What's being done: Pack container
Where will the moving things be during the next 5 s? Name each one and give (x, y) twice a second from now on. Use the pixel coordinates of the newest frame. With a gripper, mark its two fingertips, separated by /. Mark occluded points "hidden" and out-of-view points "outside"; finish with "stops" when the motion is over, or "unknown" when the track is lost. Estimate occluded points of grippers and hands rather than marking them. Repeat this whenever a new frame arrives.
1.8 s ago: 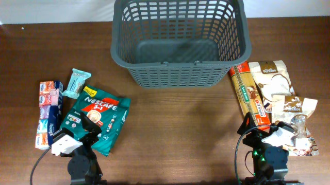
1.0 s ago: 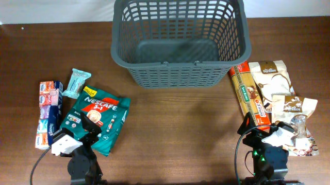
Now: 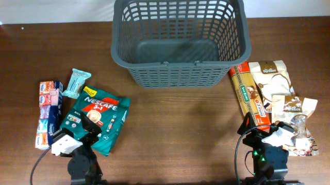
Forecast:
robot's left gripper: (58, 129)/(81, 114) (58, 129)/(81, 114) (58, 129)/(81, 114) (64, 126)/(90, 114) (49, 109)/(85, 104) (21, 117)/(71, 115) (16, 110)/(64, 103) (49, 112)/(86, 107) (33, 148)/(72, 136) (31, 158)/(68, 143) (33, 155)/(70, 140)
robot's right gripper: (249, 114)/(271, 124) (249, 114)/(271, 124) (249, 114)/(271, 124) (239, 114)/(264, 117) (252, 120)/(286, 114) (282, 126)/(329, 118) (287, 106)/outside (288, 101)/(327, 114) (280, 131)/(314, 147) (287, 141)/(320, 160) (301, 110)/outside

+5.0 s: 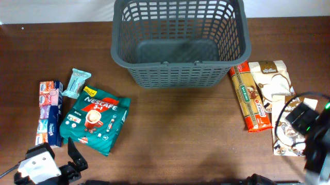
green Nescafe coffee bag: (95, 120) (95, 120) (95, 120) (95, 120) (95, 120) (95, 120) (95, 119) (94, 118) (92, 116) (74, 73) (63, 27)
small light teal packet: (77, 83) (77, 83) (77, 83) (77, 83) (77, 83) (77, 83) (77, 83) (77, 83) (77, 83) (77, 78) (76, 73)
grey plastic basket: (181, 41) (181, 41) (181, 41) (181, 41) (181, 41) (181, 41) (181, 41) (181, 41) (181, 41) (181, 37) (180, 33)
robot's left gripper: (33, 155)/(70, 140) (32, 148)/(69, 133) (71, 112)/(102, 108) (92, 113)/(119, 116) (91, 111)/(116, 119) (115, 111)/(136, 125) (107, 113)/(128, 126) (99, 119)/(119, 130) (102, 122)/(102, 122) (103, 48)/(103, 48) (33, 9)/(33, 9)
robot's right gripper: (301, 110)/outside (307, 104)/(329, 128) (306, 104)/(328, 128) (304, 104)/(328, 128) (302, 103)/(325, 126) (300, 103)/(323, 126) (295, 102)/(319, 123) stops

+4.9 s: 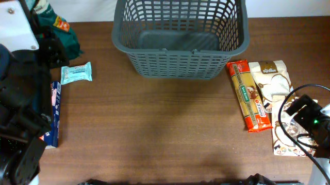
green Nescafe coffee bag: (54, 27) (118, 28) (164, 30) (162, 30) (155, 26) (147, 25) (145, 36) (146, 44) (158, 48) (168, 50) (168, 50)
grey plastic basket: (180, 33) (180, 34) (181, 34) (181, 35) (181, 35) (181, 35) (180, 36) (178, 39) stops
robot's left gripper: (28, 12)/(29, 12) outside (164, 25)/(165, 25) (159, 27)/(159, 27) (147, 14)/(148, 14) (144, 17)/(144, 17) (144, 36)/(144, 36) (144, 47)/(144, 47) (135, 25)/(160, 32) (44, 10)/(90, 15) (25, 88)/(65, 81)
robot's right gripper: (294, 102)/(319, 123) (294, 103)/(318, 124) (293, 105)/(317, 126) (291, 107)/(315, 128) (289, 108)/(313, 129) (289, 108)/(313, 129) (289, 108)/(313, 129) (289, 108)/(313, 129) (289, 108)/(313, 129) (289, 107)/(314, 128) (287, 106)/(312, 126)

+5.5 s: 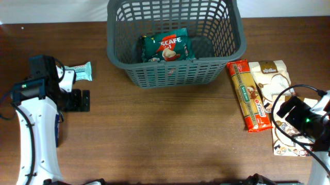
Kleenex tissue multipack: (46, 115) (46, 115) (46, 115) (46, 115) (46, 115) (46, 115) (46, 115) (46, 114) (40, 103) (63, 20) (148, 19)
robot's left gripper: (59, 106)/(88, 104) (34, 88)/(65, 91) (42, 102)/(73, 106) (47, 126)/(78, 128) (43, 128)/(72, 123) (40, 126)/(67, 121) (30, 128)/(57, 123) (34, 128)/(59, 124) (39, 118)/(46, 117) outside (151, 15)/(156, 22)
robot's right gripper: (283, 106)/(307, 125) (283, 107)/(308, 126) (279, 121)/(312, 136) (282, 125)/(315, 141) (281, 126)/(315, 141) (280, 128)/(314, 143) stops

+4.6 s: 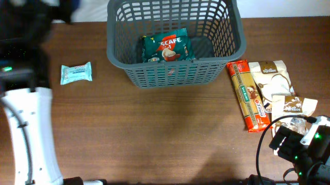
Kleenex tissue multipack: (70, 2) (168, 24) (174, 44) stops
small light teal packet: (76, 73) (76, 73) (76, 73) (76, 73) (76, 73) (76, 73) (77, 73) (76, 64) (75, 50) (155, 8) (155, 25)
robot's left gripper: outside (152, 26)/(157, 32) (143, 7)/(161, 29) (34, 33)/(62, 24) (46, 69)/(67, 53) (77, 70)/(78, 47) (87, 81)/(86, 63) (83, 70)/(83, 70) (68, 2)/(68, 2) outside (151, 14)/(165, 31)
robot's right gripper: (280, 130)/(314, 144) (280, 130)/(314, 145) (278, 134)/(312, 148) (279, 133)/(312, 148) (279, 133)/(312, 148) (278, 134)/(312, 149) (276, 139)/(310, 154) stops

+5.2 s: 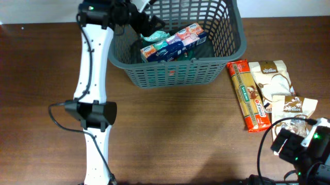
robot's left gripper: (152, 7)/(166, 23) outside/(110, 22) (16, 18)/(70, 40) outside/(66, 90) (7, 76)/(70, 96) (18, 68)/(74, 88) (19, 69)/(74, 89) (39, 84)/(84, 101) (69, 91)/(100, 104) (62, 95)/(92, 102) (61, 95)/(92, 101)
robot's right gripper: (282, 133)/(316, 149) (292, 128)/(324, 144) (298, 132)/(320, 153) (280, 119)/(300, 132) (286, 130)/(310, 138) (294, 126)/(319, 129) (289, 125)/(312, 127) (286, 122)/(308, 125) (286, 120)/(308, 123) (287, 118)/(304, 120) (283, 118)/(307, 121)

